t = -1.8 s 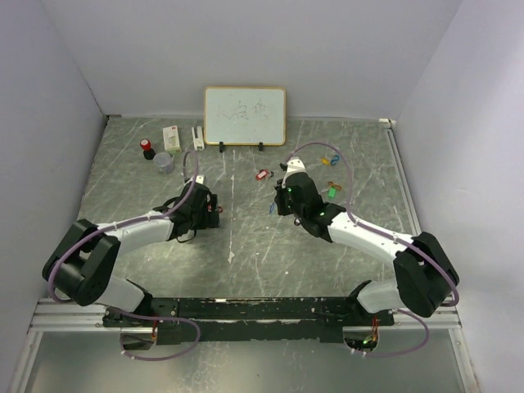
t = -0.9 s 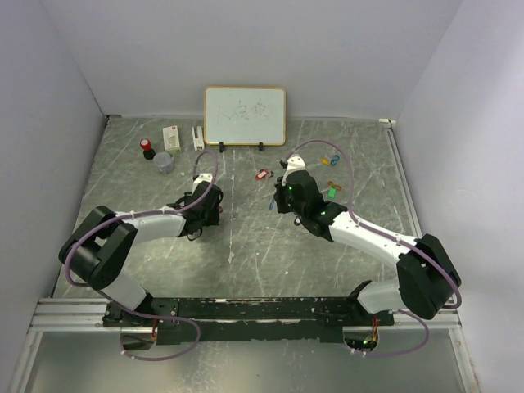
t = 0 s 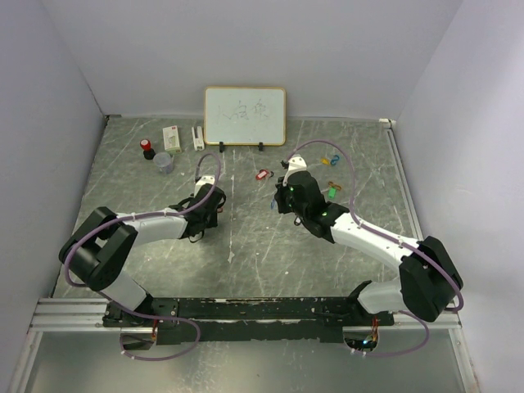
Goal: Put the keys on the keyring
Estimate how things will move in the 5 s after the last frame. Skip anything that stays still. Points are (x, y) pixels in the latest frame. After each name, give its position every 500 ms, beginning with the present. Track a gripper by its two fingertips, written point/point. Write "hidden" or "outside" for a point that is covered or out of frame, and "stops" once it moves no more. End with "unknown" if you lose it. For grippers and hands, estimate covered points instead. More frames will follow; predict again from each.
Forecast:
blue key: (272, 203) (272, 203) (265, 210) (259, 213) (256, 212) (255, 212) stops
orange keyring clip: hidden hidden (228, 207) (233, 208) (239, 208) (243, 208) (246, 209) stops
robot's left gripper: (204, 218)/(213, 218) (210, 219)/(210, 219) (226, 203)/(226, 203) (236, 204)/(236, 204) (245, 202)/(245, 202) (249, 203)/(249, 203) stops
robot's right gripper: (275, 196)/(276, 196) (274, 196)/(275, 196) (265, 204)/(266, 204) (260, 205)/(260, 205) (256, 204)/(257, 204) (255, 205)/(256, 205) stops

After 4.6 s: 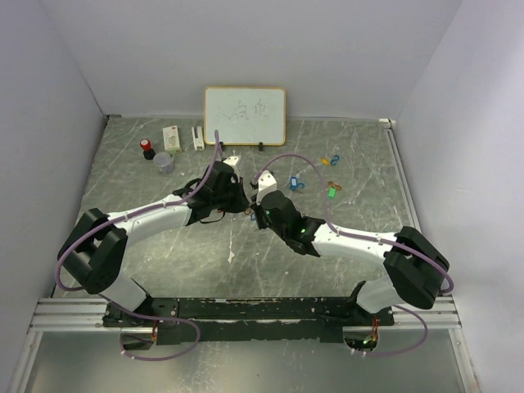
orange keyring clip: (246, 210) (246, 210) (248, 211) (248, 212) (249, 212) (250, 211) (250, 212) (238, 213) (234, 210) stops
robot's left gripper: (250, 206)/(250, 206) (250, 205)/(250, 205) (251, 206)/(251, 206) (252, 207)/(252, 207) (253, 208)/(253, 208) (254, 206)/(254, 206) (255, 206)/(255, 206) (241, 208)/(241, 208) (235, 203)/(235, 203) stops

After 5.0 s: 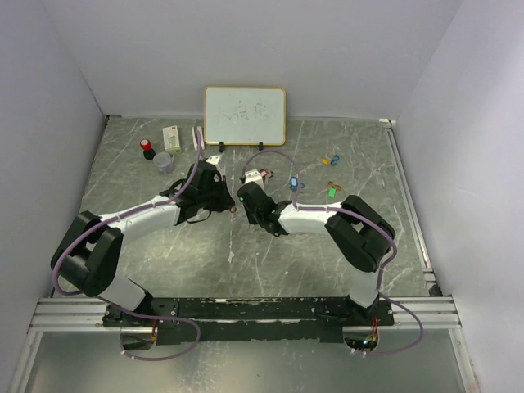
blue key: (251, 223) (251, 222) (257, 211) (255, 213) (254, 214) (254, 214) (253, 215) (251, 216) hidden (237, 210) (236, 210)
orange keyring clip: (232, 209) (233, 209) (239, 211) (245, 209) (246, 209) (248, 210) (249, 209) (249, 209) hidden hidden hidden
robot's left gripper: (233, 203)/(233, 203) (234, 203)/(234, 203) (242, 206)/(242, 206) (247, 204)/(247, 204) (250, 204)/(250, 204) (250, 205)/(250, 205) (251, 203)/(251, 203) (252, 202)/(252, 202) (240, 198)/(261, 200) (235, 193)/(256, 194) (235, 193)/(257, 192)
robot's right gripper: (251, 212)/(254, 211) (257, 210)/(257, 210) (257, 205)/(258, 204) (254, 207)/(255, 207) (253, 208)/(254, 207) (252, 206)/(253, 206) (250, 207)/(251, 206) (251, 209)/(252, 208) (256, 210)/(257, 210) (259, 209)/(260, 208) (255, 208)/(267, 203)

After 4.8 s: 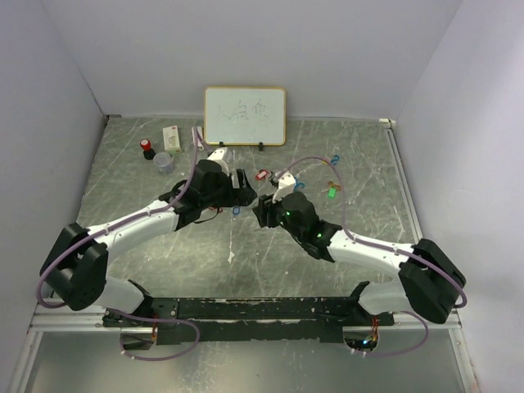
blue key: (236, 210) hidden hidden (248, 205) (250, 206) (252, 207) (256, 204) (269, 198) (273, 199) (273, 207) (272, 212)
orange keyring clip: hidden hidden hidden hidden hidden hidden hidden (273, 181) (275, 184) (272, 192) (264, 204)
robot's left gripper: (234, 194)/(256, 194) (242, 189)/(261, 187) (246, 189)/(264, 186) (247, 190)/(264, 187) (249, 191)/(266, 188) (250, 192)/(267, 188) (252, 193)/(269, 189) (251, 193)/(268, 189) (233, 190)/(250, 185) (226, 202)/(244, 197) (221, 207)/(240, 203)
robot's right gripper: (254, 208)/(266, 203) (253, 207)/(264, 202) (252, 201)/(261, 197) (252, 199)/(260, 196) (252, 198)/(257, 196) (256, 194)/(256, 194) (260, 193)/(260, 193) (277, 185)/(278, 185) (285, 184)/(286, 184) (275, 196)/(275, 196) (269, 202)/(270, 202)

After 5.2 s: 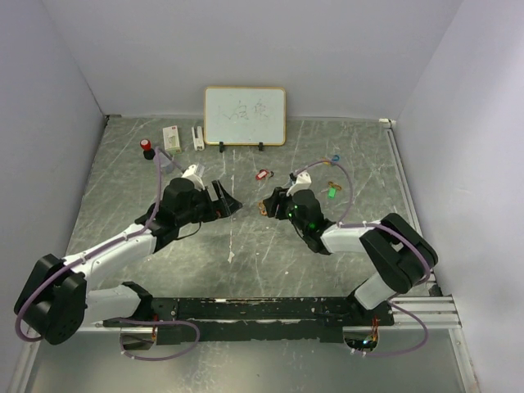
black key: hidden hidden (298, 220) (298, 220) (298, 220) (298, 220) (297, 218) (292, 210) (289, 204) stops
robot's left gripper: (221, 209)/(240, 204) (221, 210)/(241, 205) (221, 212)/(241, 207) (222, 213)/(241, 208) (222, 213)/(241, 208) (222, 213)/(241, 208) (222, 213)/(241, 208) (218, 213)/(239, 208) (211, 216)/(233, 210) (207, 214)/(230, 208) (212, 203)/(234, 197)
robot's right gripper: (264, 200)/(277, 199) (292, 199)/(306, 202) (296, 212)/(308, 214) (298, 212)/(308, 213) (300, 211)/(306, 211) (301, 211)/(304, 211) (302, 209)/(303, 209) (299, 202)/(300, 202) (292, 201)/(292, 201) stops

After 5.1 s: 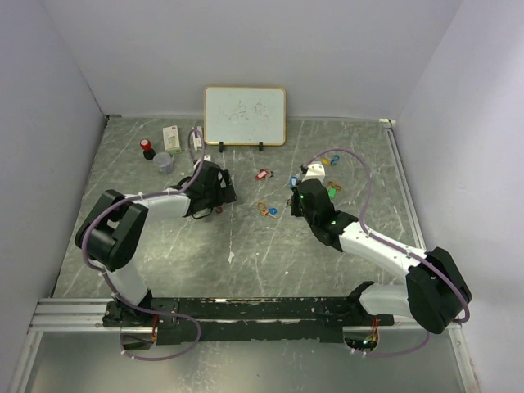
black key: (289, 202) (289, 202) (289, 202) (289, 202) (288, 202) (285, 203) (282, 204) (277, 205) (272, 206) (265, 210) (265, 210)
red keyring clip: (216, 209) (216, 209) (216, 209) hidden hidden hidden (251, 205) (254, 205) (261, 205) stops
robot's left gripper: (213, 202)/(235, 196) (217, 199)/(239, 194) (209, 206)/(232, 203) (208, 205)/(230, 205) (211, 203)/(227, 203) (219, 203)/(219, 203) (229, 205)/(229, 205) (254, 198)/(254, 198) (259, 202)/(259, 202) (261, 203)/(261, 203) (263, 203)/(263, 203)
robot's right gripper: (293, 198)/(293, 198) (293, 198)/(294, 198) (293, 198)/(293, 198) (292, 198)/(293, 198) (292, 198)/(293, 198) (292, 198)/(293, 198) (287, 199)/(288, 199) (276, 203)/(277, 202) (270, 205)/(271, 204) (266, 210)/(266, 209) (266, 208)/(267, 208)

